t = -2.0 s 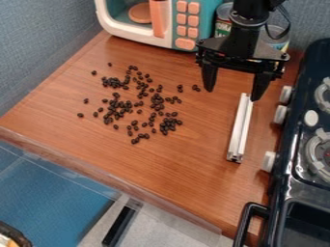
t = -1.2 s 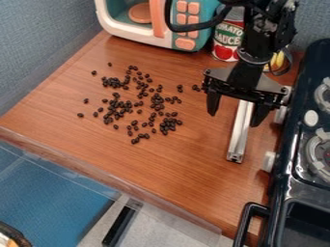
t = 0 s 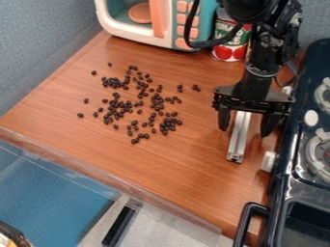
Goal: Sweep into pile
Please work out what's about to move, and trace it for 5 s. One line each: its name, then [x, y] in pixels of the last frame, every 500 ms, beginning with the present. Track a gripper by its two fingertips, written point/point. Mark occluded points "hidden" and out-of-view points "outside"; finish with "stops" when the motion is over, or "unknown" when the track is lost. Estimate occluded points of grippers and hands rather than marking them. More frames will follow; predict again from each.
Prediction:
silver aluminum bar: [240, 128] [238, 123] [224, 97] [156, 72] [109, 63] [73, 59] [61, 57] [62, 65] [61, 76] [64, 83] [70, 90]
black robot gripper: [223, 131]/[263, 137] [226, 129]/[248, 132] [212, 105]/[235, 108] [143, 76]/[162, 81] [97, 67]/[114, 72] [62, 63]/[79, 68] [50, 62]/[66, 68] [51, 70]/[66, 75] [49, 79]/[64, 85] [52, 87]/[68, 93] [58, 93]/[73, 99]

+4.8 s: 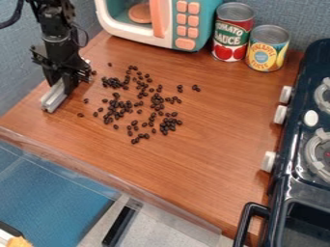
silver aluminum bar: [66, 86] [76, 95] [89, 104] [108, 111] [127, 119] [139, 123] [157, 128] [173, 137] [152, 94] [128, 82] [105, 70]
black beans: [139, 103] [140, 103] [141, 103] [145, 104] [148, 106] [154, 107] [164, 110] [173, 115] stops
black robot gripper: [54, 89]/[69, 95] [64, 99]/[79, 104] [77, 108]/[94, 113] [96, 116]/[113, 121] [115, 124]/[133, 129] [128, 127]/[147, 131] [146, 132]/[166, 136] [161, 142]/[181, 146] [140, 99]/[161, 103] [117, 87]/[135, 91] [93, 74]/[110, 80]

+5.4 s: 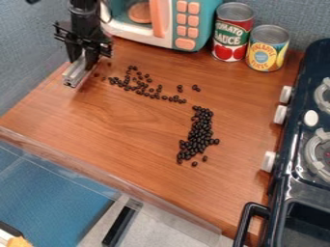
silver aluminum bar: [87, 60] [87, 65] [108, 70] [122, 74] [155, 81] [180, 92] [196, 104] [204, 95] [162, 72] [123, 90] [125, 123]
black beans: [175, 117] [175, 117] [177, 117] [178, 117] [186, 120] [193, 125] [201, 129] [206, 132] stops
black robot gripper: [74, 64]/[89, 70] [76, 68]/[90, 74] [97, 74]/[112, 80] [110, 77]/[125, 84] [142, 82]/[156, 91] [167, 92]/[180, 102] [183, 105]/[195, 115] [189, 96]/[202, 106] [147, 75]/[162, 84] [110, 94]/[126, 102] [112, 127]/[129, 133]

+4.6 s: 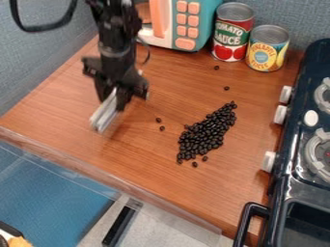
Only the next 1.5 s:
silver aluminum bar: [117, 100] [131, 125] [160, 135] [172, 140]
black robot gripper: [104, 104]/[121, 111] [118, 129]/[136, 134] [148, 139]/[167, 144] [160, 144]/[179, 150]

